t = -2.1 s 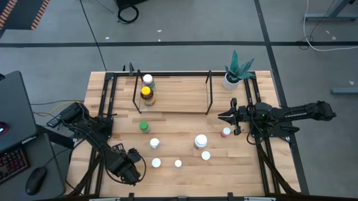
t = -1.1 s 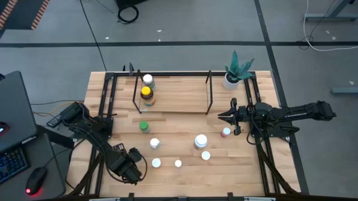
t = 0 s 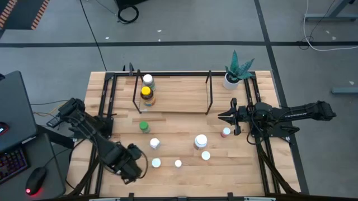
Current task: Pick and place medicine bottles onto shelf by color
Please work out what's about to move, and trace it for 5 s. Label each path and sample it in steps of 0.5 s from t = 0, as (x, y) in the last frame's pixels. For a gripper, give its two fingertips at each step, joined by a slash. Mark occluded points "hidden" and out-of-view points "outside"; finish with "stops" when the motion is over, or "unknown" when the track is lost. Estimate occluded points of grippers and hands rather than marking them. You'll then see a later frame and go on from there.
robot's left gripper: (123, 161)/(127, 170) (117, 162)/(121, 170) (118, 166)/(122, 173) (114, 169)/(118, 176) stops

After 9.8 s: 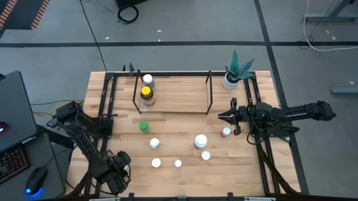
small white medicine bottle: (125, 167) (133, 162) (152, 129) (170, 96) (170, 87) (166, 84) stops
robot's left gripper: (118, 165)/(123, 172) (127, 160)/(131, 168) (144, 131)/(149, 139) (164, 94)/(169, 100) (172, 74)/(178, 79) (166, 81)/(171, 85) (160, 80)/(165, 85) (160, 80)/(164, 86) (159, 80)/(165, 86) (161, 79)/(166, 86) (166, 73)/(170, 80)

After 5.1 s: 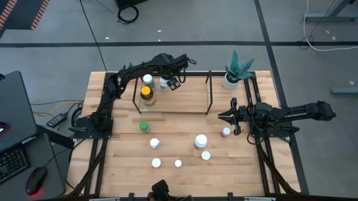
robot's left gripper: (166, 74)/(170, 81) (162, 75)/(166, 82) (173, 83)/(175, 90) (175, 114)/(175, 121) (164, 132)/(164, 137) (153, 134)/(153, 139) (145, 124)/(147, 131) (144, 118)/(147, 127) (146, 118)/(147, 127) stops

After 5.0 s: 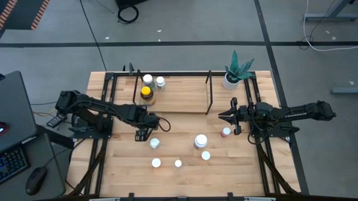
green-capped medicine bottle: hidden hidden hidden hidden hidden hidden (173, 101) (165, 97) (161, 98) (161, 97) hidden
robot's left gripper: (146, 119)/(146, 130) (147, 120)/(145, 130) (145, 121)/(142, 131) (146, 122)/(144, 131) (148, 120)/(148, 128) (166, 108)/(167, 116) (171, 92)/(172, 100) (164, 94)/(165, 101) (162, 94)/(163, 103) (161, 90)/(162, 100) (165, 86)/(165, 96)

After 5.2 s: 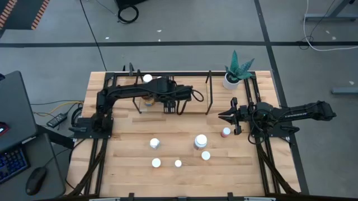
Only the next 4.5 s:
large white bottle with red label: (200, 142) (200, 142) (200, 142) (200, 142) (200, 142) (199, 141) hidden hidden hidden (175, 83)
robot's left gripper: (170, 87)/(171, 98) (186, 111)/(186, 123) (200, 123)/(200, 135) (208, 129)/(209, 143) (203, 132)/(204, 146) (203, 133)/(204, 145) (196, 119)/(196, 130) (192, 97)/(194, 108) (181, 80)/(186, 88) (178, 73)/(184, 80)

